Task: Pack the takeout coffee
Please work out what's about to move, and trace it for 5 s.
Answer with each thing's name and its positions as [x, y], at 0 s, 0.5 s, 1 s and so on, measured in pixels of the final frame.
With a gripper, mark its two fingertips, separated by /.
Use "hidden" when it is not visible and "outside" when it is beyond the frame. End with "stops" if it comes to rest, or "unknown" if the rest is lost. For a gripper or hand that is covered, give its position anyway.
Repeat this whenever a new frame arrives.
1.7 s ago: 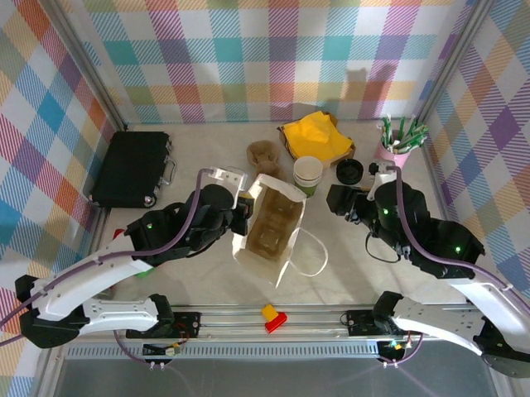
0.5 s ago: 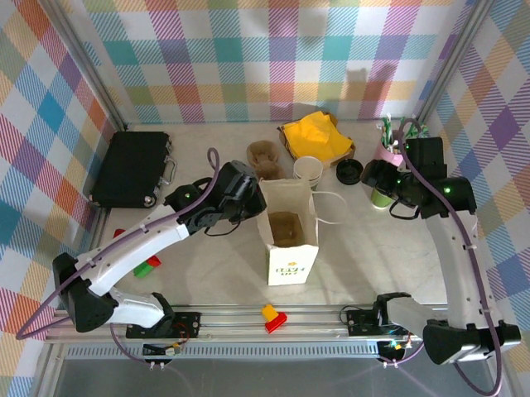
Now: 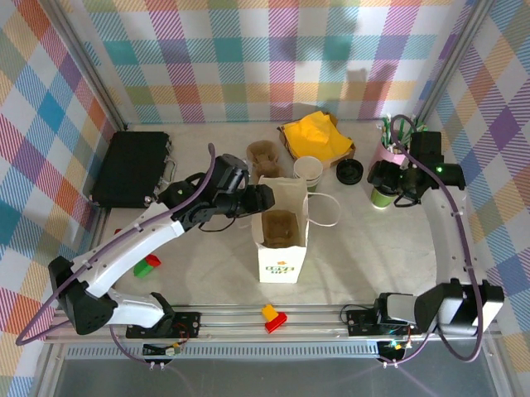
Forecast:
robot's left gripper: [256, 203]/[271, 199] [234, 185]/[253, 184] [227, 184]/[247, 185] [227, 185]/[247, 187] [228, 186]/[249, 188] [229, 187]/[250, 188] stops

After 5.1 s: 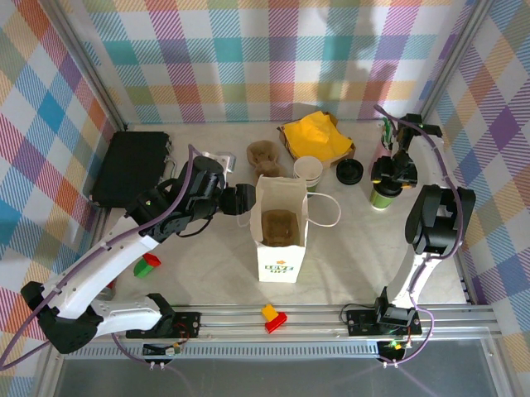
white paper bag: [280, 229] [280, 229] [280, 229] [280, 229] [281, 229] [284, 228] [293, 229] stops
brown pulp cup carrier: [280, 236] [280, 236] [280, 236] [280, 236] [280, 236] [282, 236] [288, 236] [292, 235] [292, 235] hidden hidden
green coffee cup with black lid: [384, 192] [375, 196] [361, 204] [355, 202] [348, 186] [332, 173] [301, 192] [294, 216] [294, 228] [296, 234] [296, 236]
robot's left gripper: [230, 190]/[251, 191] [230, 190]/[251, 191] [229, 194]/[249, 195] [233, 222]/[249, 226] [238, 263]/[249, 271] [252, 264]/[262, 272] [265, 260]/[274, 267] [269, 257]/[278, 264] [270, 257]/[281, 264] [266, 254]/[276, 263] [258, 256]/[268, 266]
robot's right gripper: [377, 182]/[399, 186] [370, 184]/[391, 187] [354, 191]/[376, 193] [350, 195]/[374, 197] [344, 174]/[369, 177] [332, 161]/[357, 164] [299, 182]/[323, 182] [288, 206]/[312, 203] [283, 219]/[307, 215] [285, 224]/[308, 219] [288, 227]/[311, 223]

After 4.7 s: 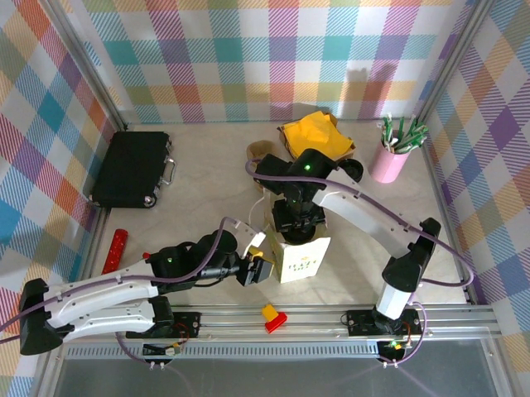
robot's right gripper: [287, 226]/[310, 221] [287, 229]/[310, 225] [286, 229]/[308, 225] [285, 231]/[307, 227] stops

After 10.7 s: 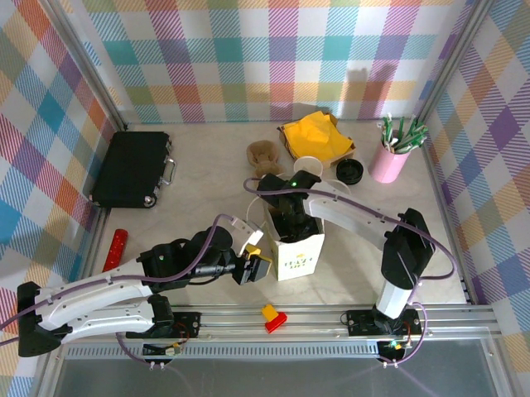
robot's left gripper: [260, 252]/[270, 262] [257, 252]/[268, 262] [257, 252]/[267, 262] [257, 252]/[267, 262] [255, 251]/[266, 261] [254, 251]/[264, 261] [253, 250]/[264, 260] [252, 250]/[263, 260] [247, 238]/[260, 249] [230, 209]/[250, 221] [201, 180]/[229, 186]
robot's right gripper: [282, 241]/[305, 237] [281, 236]/[307, 231] [282, 236]/[310, 230] [281, 230]/[309, 224] [281, 224]/[310, 219] [281, 217]/[311, 211] [280, 214]/[309, 209] [280, 206]/[308, 202] [286, 190]/[313, 186] [323, 148]/[352, 151] [354, 123]/[383, 131]

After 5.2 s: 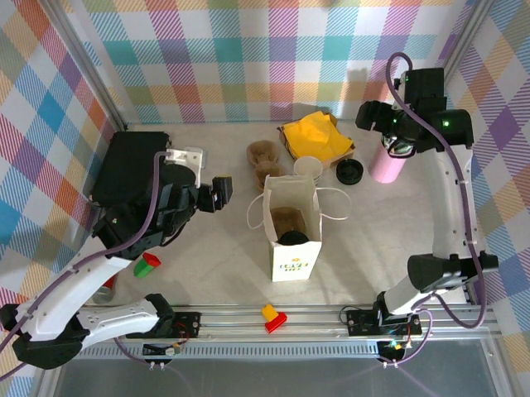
green wrapped straw: hidden hidden hidden [396, 144] [396, 144] [394, 144] [393, 141] [393, 136] [395, 132] [388, 130] [360, 131]
robot's left gripper: [196, 173]/[225, 178] [206, 168]/[235, 174] [211, 163]/[239, 170] [216, 164]/[243, 172] [217, 164]/[244, 172] [219, 166]/[246, 174] [221, 165]/[247, 174] [220, 165]/[246, 173] [210, 180]/[235, 184] [200, 193]/[223, 193] [196, 197]/[219, 196]
robot's right gripper: [365, 117]/[394, 126] [389, 113]/[408, 121] [391, 115]/[403, 121] [391, 116]/[401, 121] [391, 118]/[398, 122] [390, 120]/[395, 122] [392, 119]/[393, 120] [397, 112]/[398, 113] [405, 101]/[406, 101] [410, 90]/[410, 90] [355, 117]/[355, 117]

